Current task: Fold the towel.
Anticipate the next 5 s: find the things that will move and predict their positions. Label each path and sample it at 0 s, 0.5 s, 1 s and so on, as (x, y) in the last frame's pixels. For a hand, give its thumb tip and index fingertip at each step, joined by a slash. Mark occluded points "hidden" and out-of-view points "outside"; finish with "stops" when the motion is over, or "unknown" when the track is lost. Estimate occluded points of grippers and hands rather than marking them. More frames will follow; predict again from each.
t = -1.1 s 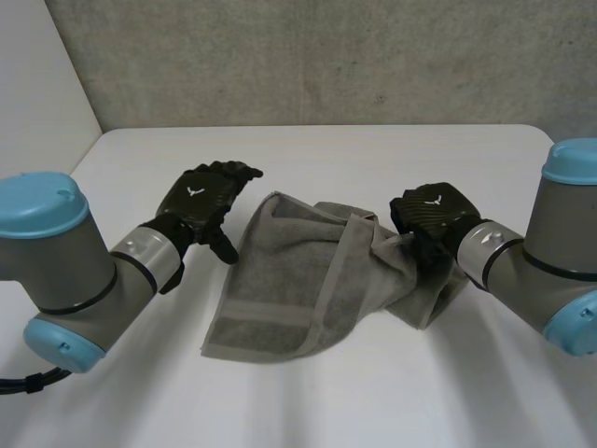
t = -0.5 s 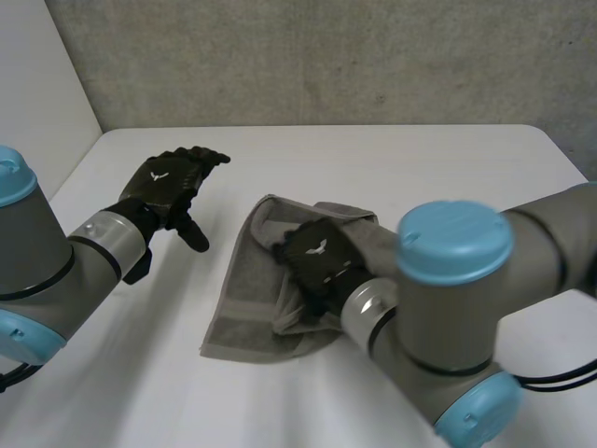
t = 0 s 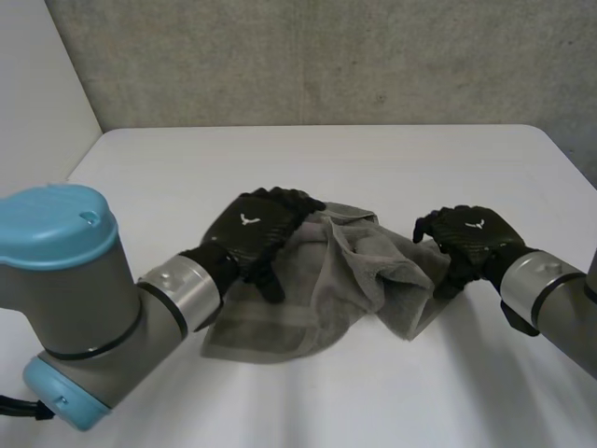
gray towel: (322, 275) (322, 275) (315, 270) (304, 256) (305, 242) (306, 228) (308, 221) (312, 219) (315, 217) (312, 219) (322, 273)
left robot hand: (278, 298)/(323, 206) (325, 285)/(371, 221) (327, 240)/(355, 205) (290, 197)/(313, 167) (250, 182)/(267, 156) (209, 167)/(221, 145) (188, 176)/(197, 156) (179, 201)/(188, 181) (170, 226)/(179, 207) (167, 239)/(175, 221) (145, 278)/(156, 265)
right robot hand: (441, 295)/(417, 238) (463, 304)/(440, 247) (464, 310)/(436, 250) (444, 289)/(413, 231) (443, 224)/(422, 181) (442, 159)/(431, 130) (443, 166)/(438, 141) (446, 221)/(443, 192) (448, 276)/(449, 244) (467, 273)/(460, 258) (491, 278)/(481, 265)

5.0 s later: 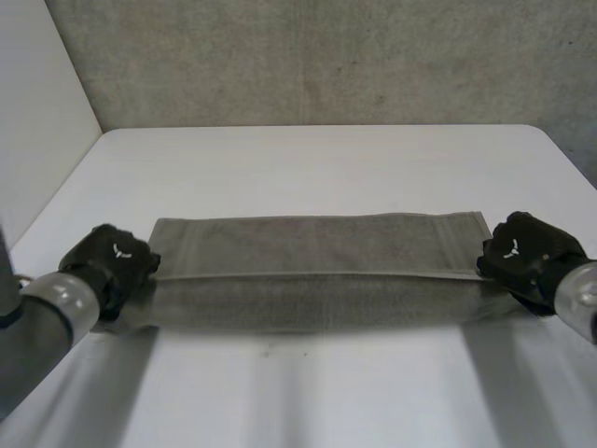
gray towel: (322, 273) (320, 244) (325, 253) (325, 253) (337, 254) (382, 259) (320, 267) (322, 265) (326, 262) (326, 264) (297, 254)
left robot hand: (145, 278)/(156, 265) (193, 203)/(199, 190) (186, 223)/(207, 173) (168, 270)/(197, 192) (170, 272)/(199, 194) (167, 271)/(196, 190) (168, 277)/(198, 196) (192, 274)/(224, 190) (215, 279)/(246, 193) (213, 283)/(244, 198) (196, 269)/(225, 182)
right robot hand: (491, 278)/(481, 265) (446, 198)/(440, 184) (466, 220)/(450, 178) (507, 288)/(487, 247) (505, 254)/(493, 234) (435, 175)/(417, 150) (241, 287)/(219, 255) (370, 261)/(339, 205) (430, 264)/(420, 240) (430, 295)/(415, 272) (271, 268)/(252, 240)

